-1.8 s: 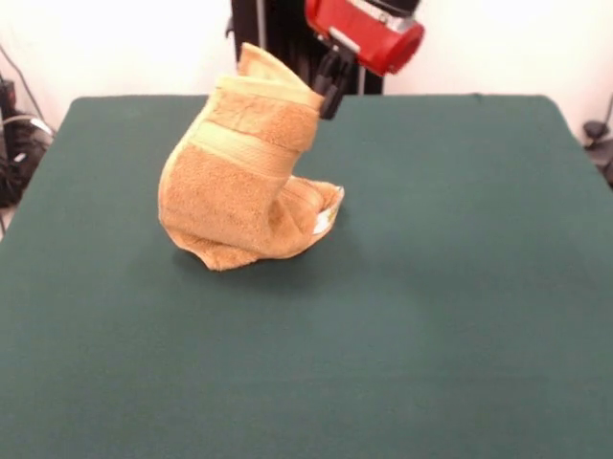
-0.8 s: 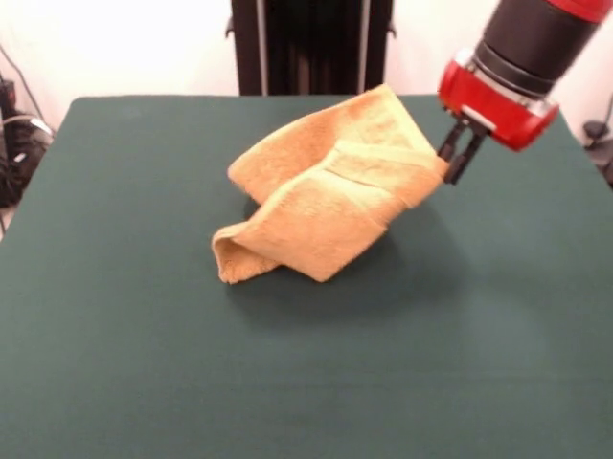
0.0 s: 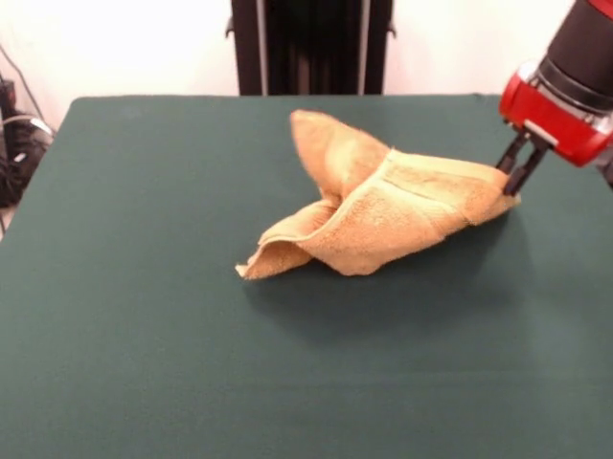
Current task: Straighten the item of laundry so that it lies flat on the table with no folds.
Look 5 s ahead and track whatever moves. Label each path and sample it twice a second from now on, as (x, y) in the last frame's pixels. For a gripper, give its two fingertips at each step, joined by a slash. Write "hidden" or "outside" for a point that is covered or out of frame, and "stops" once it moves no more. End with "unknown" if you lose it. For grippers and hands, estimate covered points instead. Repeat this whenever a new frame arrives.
orange towel: (377, 197) (389, 199) (396, 199) (424, 208) (415, 282) stops
robot gripper: (496, 178)/(509, 193) (512, 184)/(527, 202) (516, 180)/(532, 198) (507, 127)/(521, 143) (472, 41)/(526, 68) (466, 9)/(521, 31) (247, 18)/(285, 40) (1, 36)/(36, 63) outside (22, 38)/(56, 46) (109, 45)/(140, 39)

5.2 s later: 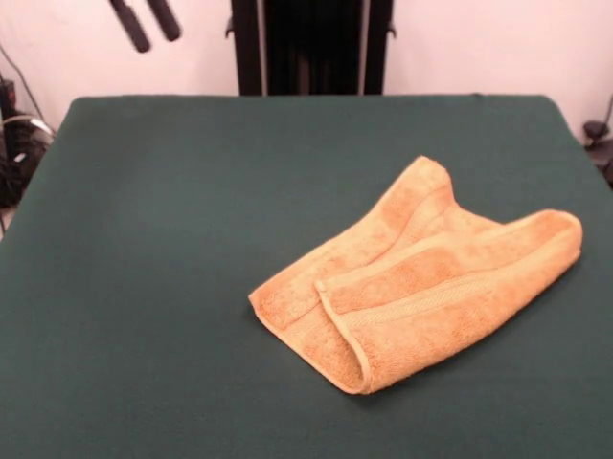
robot gripper: (144, 50)/(174, 38) (227, 70)/(255, 47) (295, 109)/(327, 78) (334, 136)/(367, 104) (369, 155)/(404, 124) (380, 175)/(417, 146) (359, 201)/(397, 177) (334, 206)/(373, 187) (333, 199)/(371, 181) (349, 192)/(388, 174) (377, 191)/(414, 171)

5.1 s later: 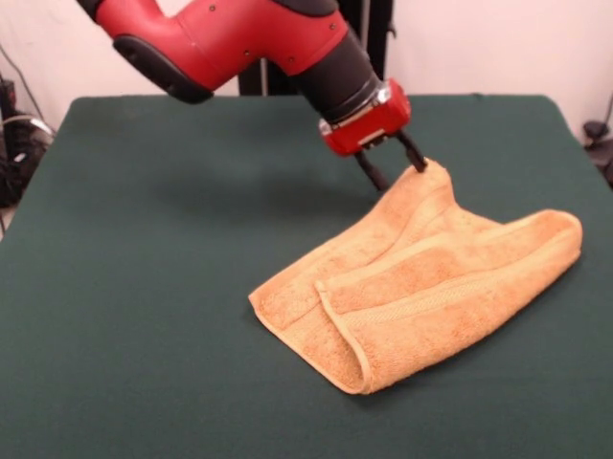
robot gripper: (386, 191)/(422, 170) (386, 188)/(422, 168) (376, 181)/(408, 161) (356, 175)/(385, 156) (372, 173)/(402, 154) (405, 176)/(436, 153) (420, 180)/(461, 162) (399, 191)/(445, 175) (376, 200)/(413, 185) (385, 197)/(401, 192) (383, 198)/(398, 194)

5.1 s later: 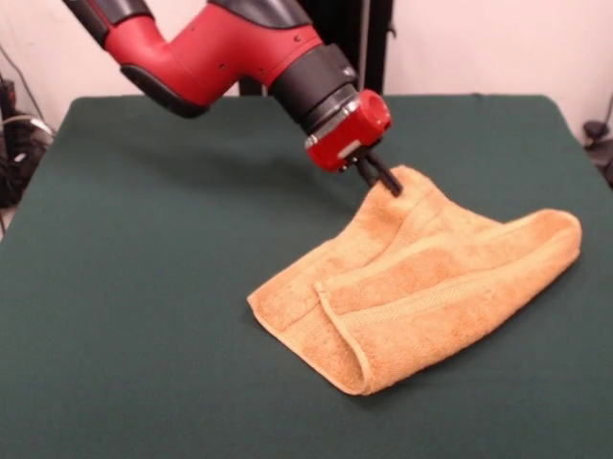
orange towel: (411, 280) (328, 249) (270, 226) (258, 220) (257, 215) (217, 190) (193, 148) (202, 125) (236, 131) (254, 139) (262, 134)
robot gripper: (383, 198)/(397, 194) (284, 173)/(297, 171) (229, 157)/(242, 156) (230, 155)/(245, 153) (233, 142)/(250, 141) (218, 75)/(236, 75) (224, 21)/(238, 19) (226, 7)/(237, 12) (249, 23)/(263, 28) (272, 26)/(288, 30) (299, 7)/(314, 9)

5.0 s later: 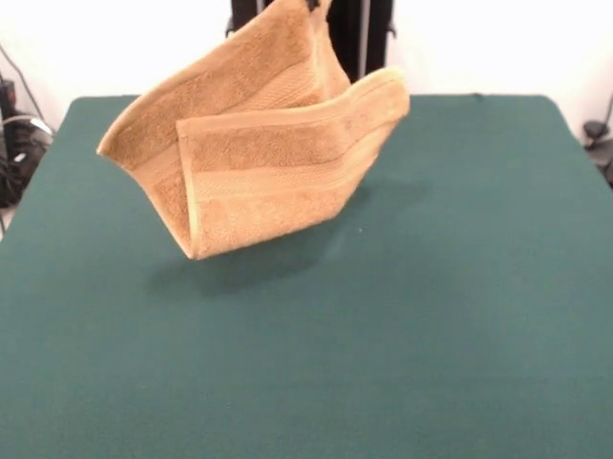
orange towel: (262, 134) (290, 153) (276, 164) (255, 139) (224, 176) (207, 239) (202, 243) (246, 228) (321, 204) (365, 176) (408, 183)
robot gripper: (299, 7)/(314, 9) outside outside outside outside (237, 146)/(247, 156) (222, 128)/(232, 135) (279, 95)/(291, 98) (340, 65)/(354, 63) outside outside

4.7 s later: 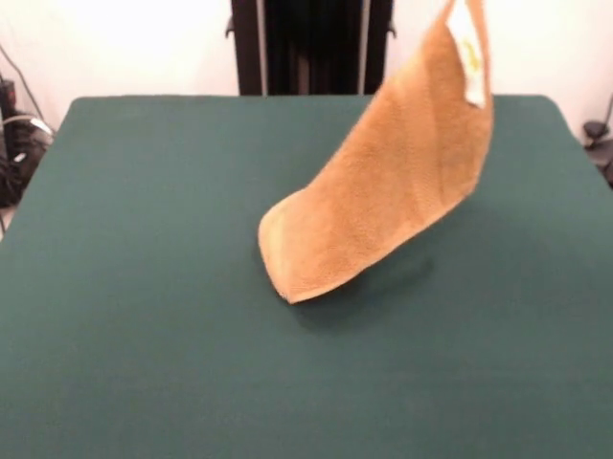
orange towel: (385, 168) (424, 192) (453, 204) (475, 204) (495, 200) (470, 190) (343, 208) (329, 238) (347, 255) (347, 258) (311, 207)
robot gripper: outside outside (566, 75)/(587, 69) (579, 77)/(601, 73) outside outside (254, 38)/(272, 38) (239, 79)/(259, 77) (300, 94)/(320, 86) (303, 105)/(322, 95) (192, 97)/(210, 88)

